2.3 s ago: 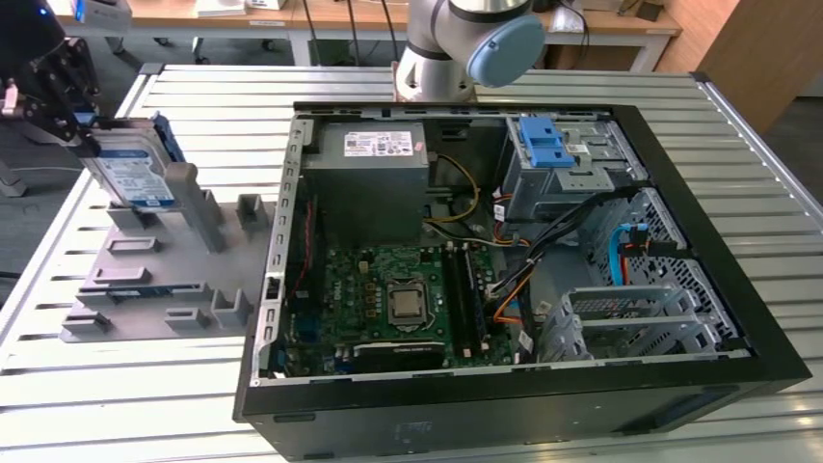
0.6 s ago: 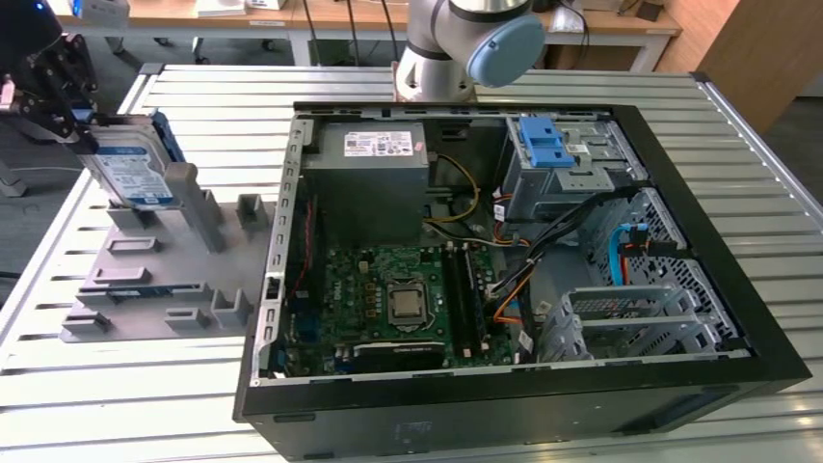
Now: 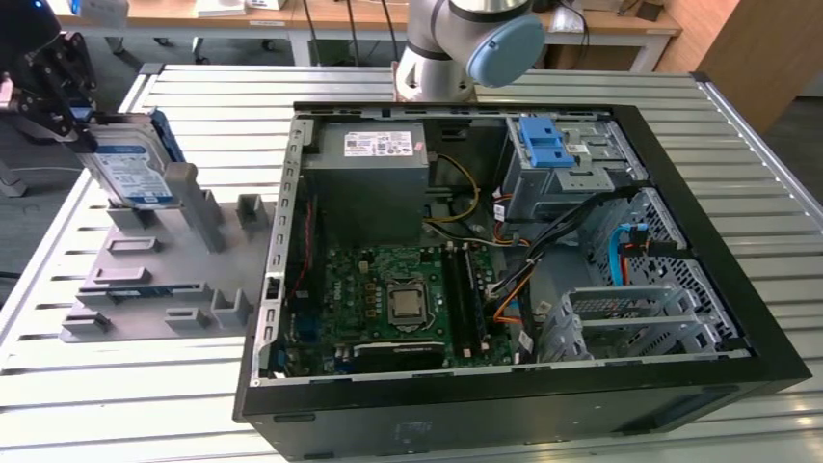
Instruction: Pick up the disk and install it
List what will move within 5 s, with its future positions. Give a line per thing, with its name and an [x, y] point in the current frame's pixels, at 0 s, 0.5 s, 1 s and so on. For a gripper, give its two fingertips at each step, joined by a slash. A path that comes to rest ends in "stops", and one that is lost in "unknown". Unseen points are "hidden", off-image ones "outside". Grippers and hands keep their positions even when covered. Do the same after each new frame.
hard disk in blue caddy: [134, 162] [133, 159] [131, 157] [130, 154] [129, 152] [127, 149] [126, 146] [124, 144] [123, 141] [121, 138] [119, 134]
gripper: [99, 140]/[89, 156] [97, 138]/[88, 154] [95, 134]/[85, 151] [93, 131]/[83, 148] [91, 129]/[81, 145] [89, 126]/[79, 143] [87, 124]/[78, 140] [85, 120]/[75, 137] [83, 117]/[73, 134] [81, 114]/[71, 130] [78, 110]/[67, 126]

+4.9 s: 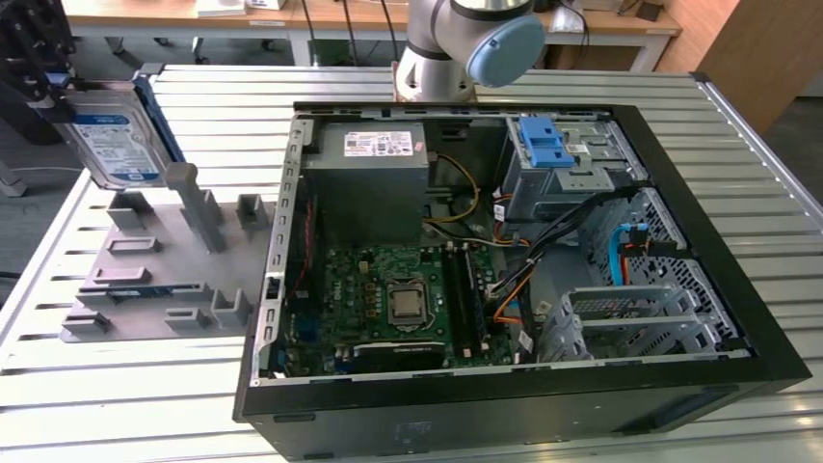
hard disk in blue caddy: [120, 135] [117, 132] [115, 129] [113, 125] [112, 122] [110, 118] [108, 114] [106, 110] [105, 107] [103, 104] [101, 101]
gripper: [79, 110]/[68, 127] [76, 106]/[65, 123] [73, 103]/[62, 119] [71, 99]/[60, 116] [69, 96]/[57, 112] [66, 92]/[54, 108] [63, 88]/[51, 104] [60, 83]/[48, 99] [58, 79]/[45, 96] [55, 76]/[43, 93] [53, 73]/[40, 89]

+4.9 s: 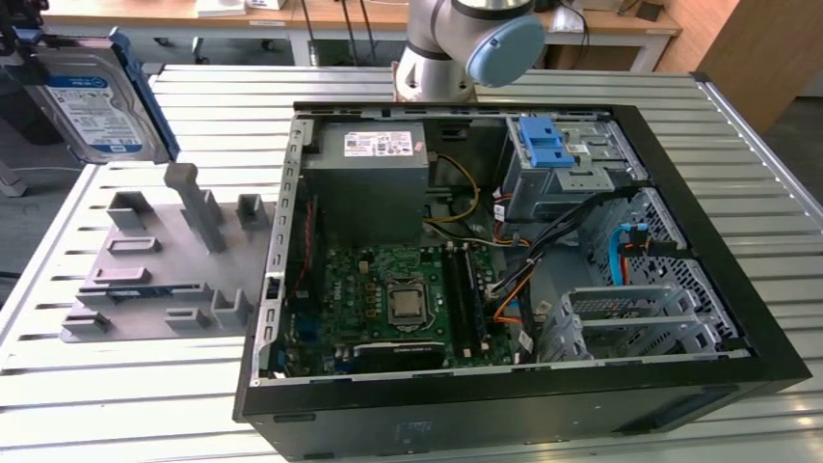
hard disk in blue caddy: [102, 102] [99, 98] [97, 94] [95, 91] [93, 87] [92, 84] [90, 80] [88, 77] [86, 74] [84, 70] [82, 67]
gripper: [53, 73]/[41, 90] [51, 70]/[39, 86] [48, 66]/[36, 82] [45, 62]/[32, 78] [43, 58]/[30, 74] [41, 55]/[27, 71] [38, 51]/[25, 67] [36, 48]/[22, 64] [34, 44]/[20, 60] [31, 41]/[17, 57] [29, 37]/[14, 53]

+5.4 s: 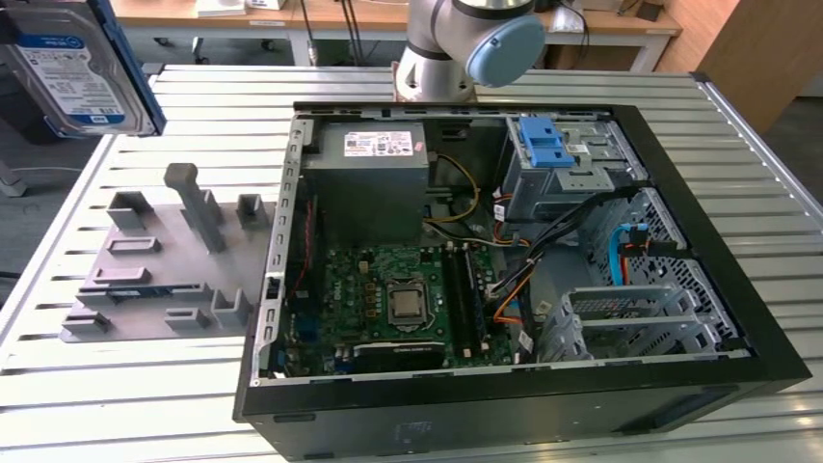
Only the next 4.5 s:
hard disk in blue caddy: [81, 64] [78, 60] [77, 58] [74, 53] [72, 48] [70, 43] [67, 38] [65, 34] [63, 30] [62, 27]
gripper: [26, 34]/[12, 50] [24, 30]/[9, 46] [21, 26]/[6, 42] [18, 21]/[3, 37] [14, 15]/outside [10, 9]/outside [7, 4]/outside outside outside outside

